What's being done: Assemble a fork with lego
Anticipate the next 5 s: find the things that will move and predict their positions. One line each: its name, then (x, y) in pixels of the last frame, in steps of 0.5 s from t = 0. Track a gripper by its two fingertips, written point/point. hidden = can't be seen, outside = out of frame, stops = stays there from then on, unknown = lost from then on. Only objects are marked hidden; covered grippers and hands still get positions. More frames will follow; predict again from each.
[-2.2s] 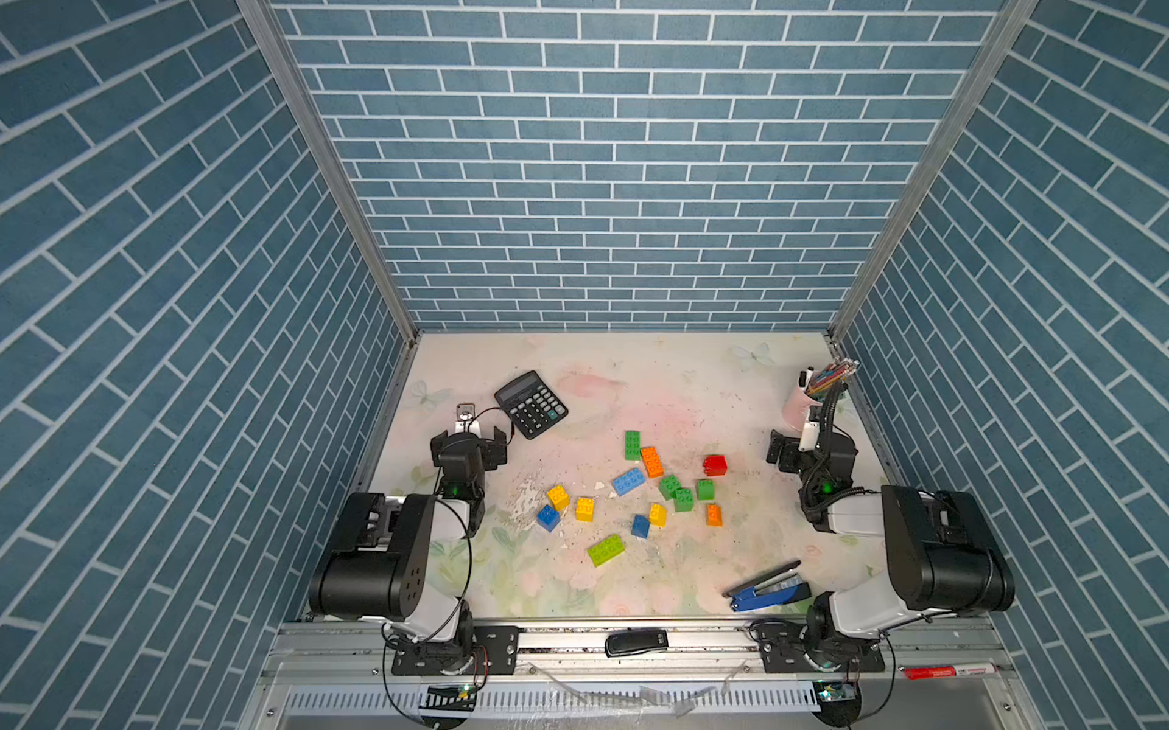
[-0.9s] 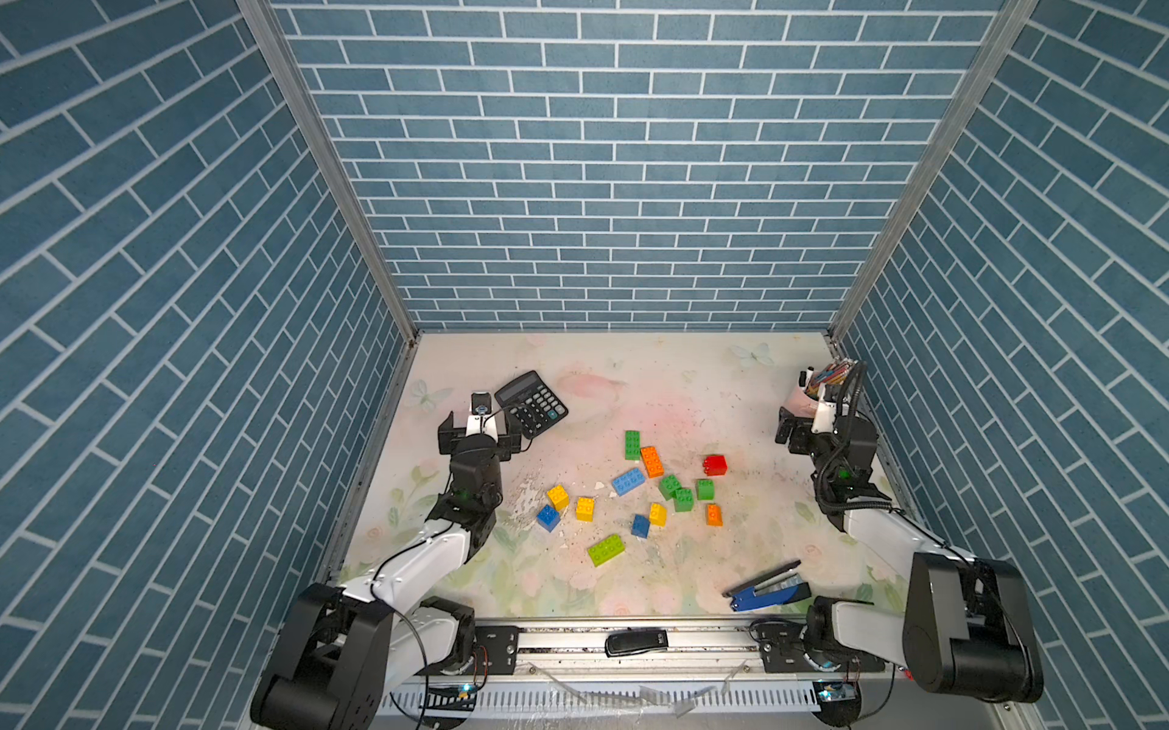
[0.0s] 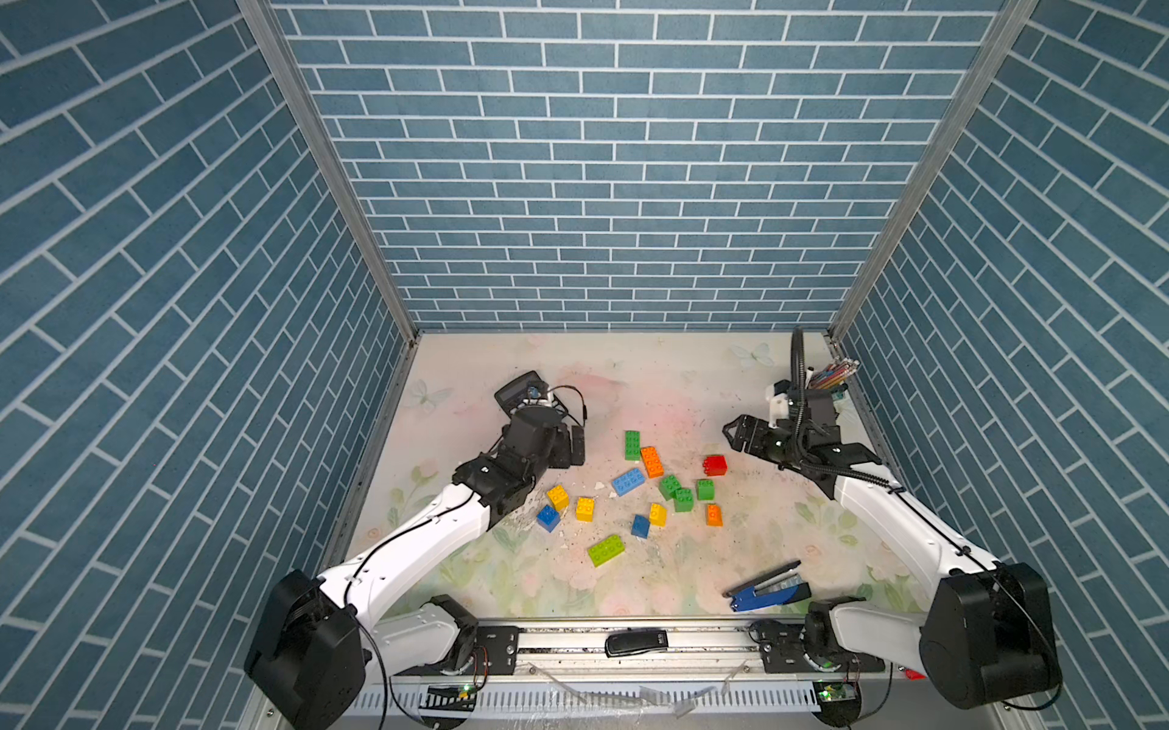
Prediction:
small green lego brick: (683, 498) (683, 498) (683, 498) (683, 498) hidden hidden hidden hidden hidden hidden (666, 480)
robot's left gripper: (535, 429)/(582, 431) (576, 468)/(617, 471) (590, 475)/(630, 477) (593, 477)/(632, 479) (595, 477)/(635, 479) (605, 476)/(642, 476) (596, 480)/(631, 476) stops
robot's right gripper: (723, 430)/(753, 441) (686, 481)/(714, 482) (670, 495)/(696, 493) (674, 499)/(694, 497) (681, 499)/(696, 498) (673, 477)/(687, 473) (666, 484)/(679, 479) stops

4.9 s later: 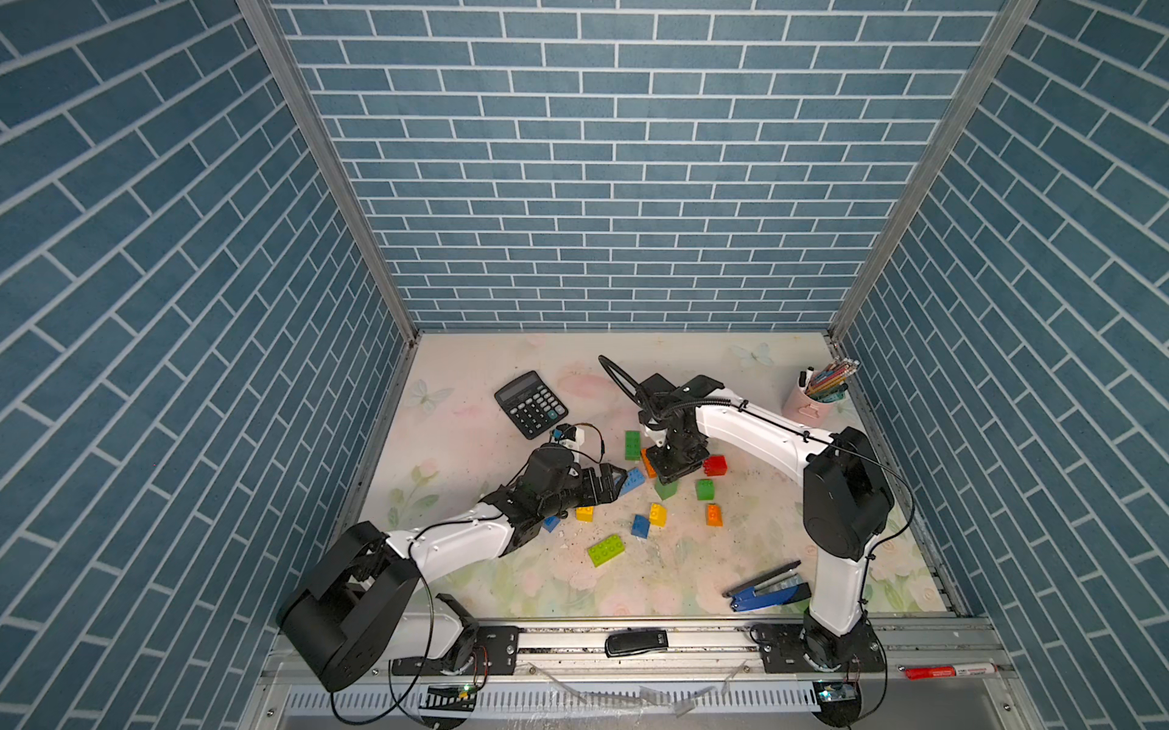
small green lego brick: (667, 480) (665, 480) (660, 482) (638, 491) stops
small green lego brick: (665, 487) (663, 487) (658, 489) (637, 497) stops
robot's left gripper: (591, 479)/(625, 474) (587, 481)/(622, 476) (571, 472)/(605, 464) (558, 481)/(592, 473) (553, 487)/(589, 480) (578, 462)/(616, 464) (584, 464)/(622, 468) (583, 465)/(621, 468) (582, 466)/(620, 469) (584, 461)/(621, 463) (564, 486)/(594, 476)
robot's right gripper: (663, 484)/(675, 477) (661, 483)/(673, 476) (659, 483)/(671, 476) (633, 496)/(644, 488) (614, 499)/(645, 477) (655, 457)/(683, 452) (646, 467)/(670, 463) (643, 467)/(663, 463) (648, 470)/(662, 467) (655, 467)/(668, 463) (623, 467)/(636, 460)

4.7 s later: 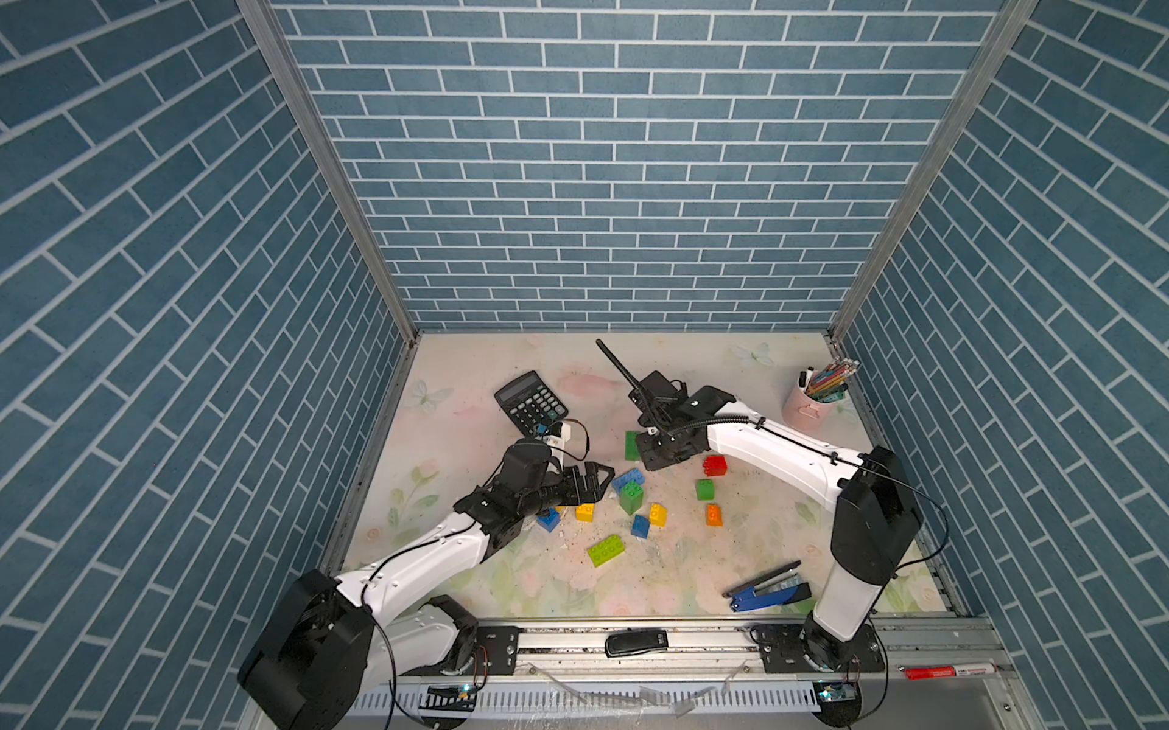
robot's left gripper: (578, 475)/(613, 473) (558, 483)/(587, 471) stops
robot's right gripper: (646, 459)/(660, 455) (619, 478)/(632, 470) (619, 483)/(632, 475) stops

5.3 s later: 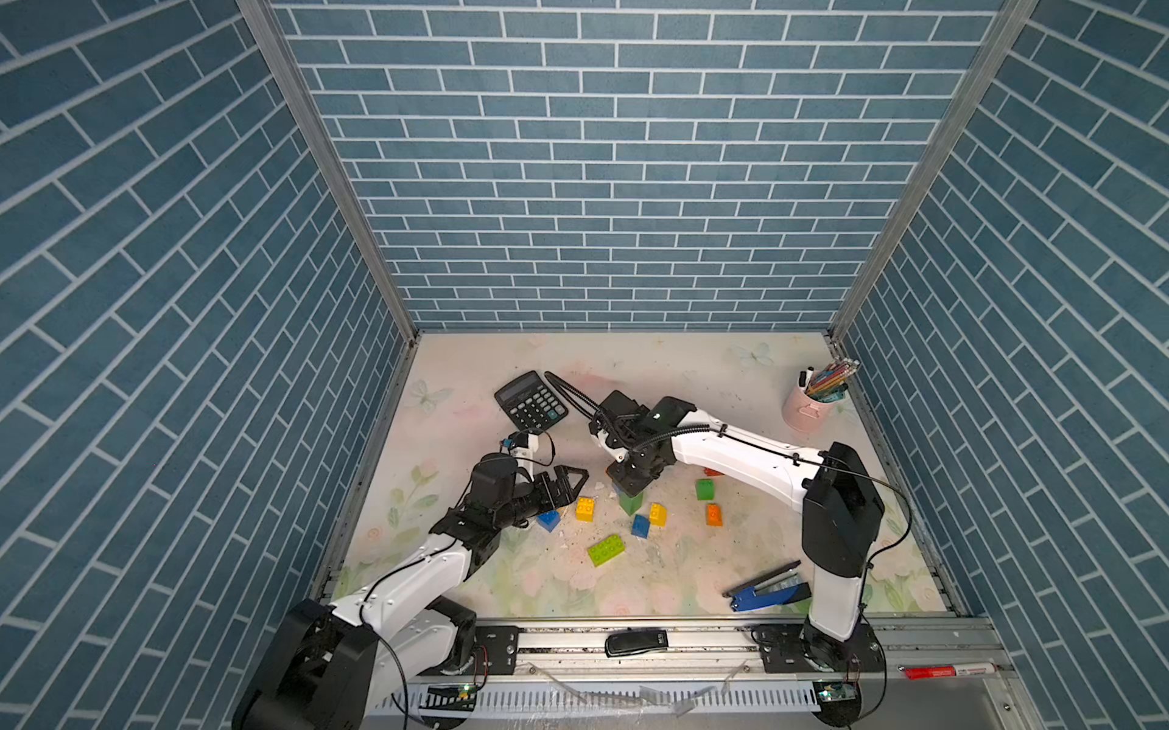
robot's left gripper: (558, 485)/(587, 474) (558, 487)/(587, 476) (559, 482)/(588, 472) (549, 479)/(578, 468) (511, 490)/(534, 471) (504, 495)/(523, 473) (505, 498)/(522, 475) (506, 499)/(522, 475) (506, 498)/(522, 474) (506, 496)/(523, 473) (566, 472)/(594, 464)
robot's right gripper: (623, 489)/(633, 479) (623, 487)/(636, 479) (618, 491)/(640, 477) (615, 491)/(638, 474) (587, 558)/(599, 525) (598, 576)/(597, 548) (595, 574)/(592, 548) (599, 571)/(595, 547) (600, 564)/(597, 545) (593, 552)/(592, 536) (620, 490)/(630, 476)

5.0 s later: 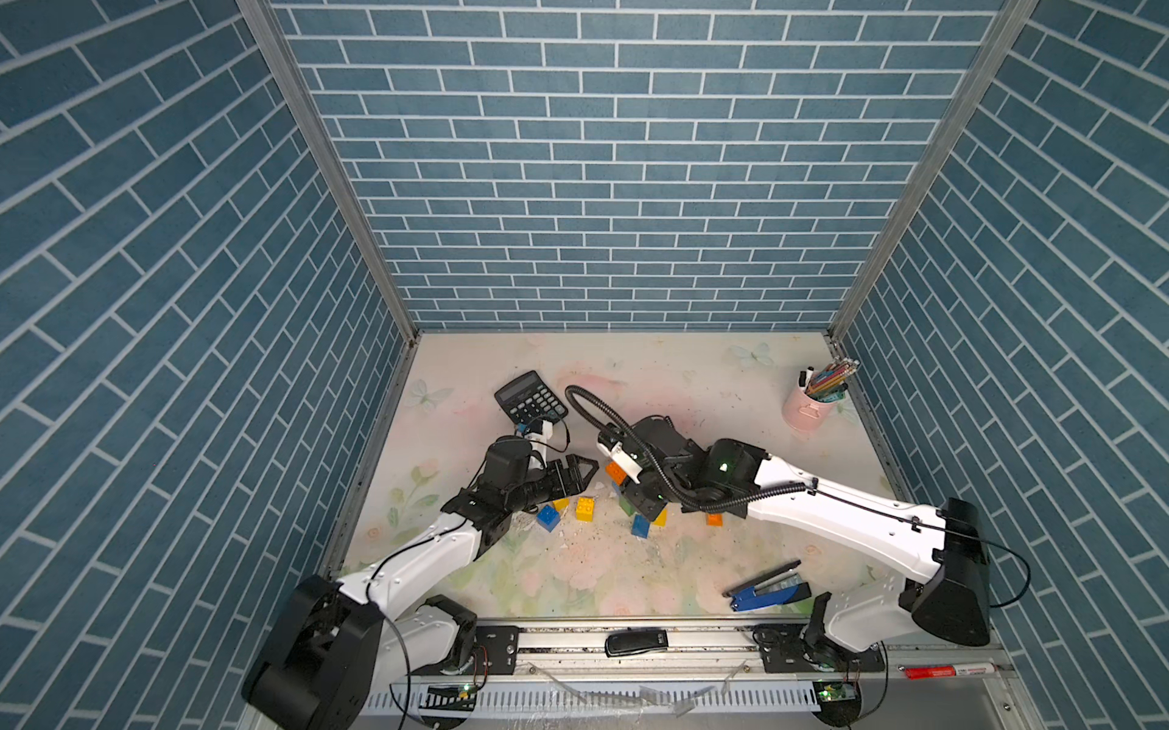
robot's left gripper: (569, 473)/(598, 466) (575, 476)/(601, 471) (574, 477)/(600, 471) (574, 477)/(600, 471) (574, 477)/(600, 472) (574, 478)/(600, 472) (569, 478)/(598, 473) (584, 454)/(618, 457) (603, 467)/(638, 476) (591, 470)/(625, 476) (602, 464)/(636, 474)
robot's right gripper: (624, 488)/(635, 475) (637, 498)/(649, 487) (633, 495)/(645, 485) (630, 494)/(642, 484) (629, 494)/(641, 485) (628, 496)/(640, 486) (619, 503)/(649, 479) (684, 471)/(712, 463) (695, 476)/(717, 473) stops

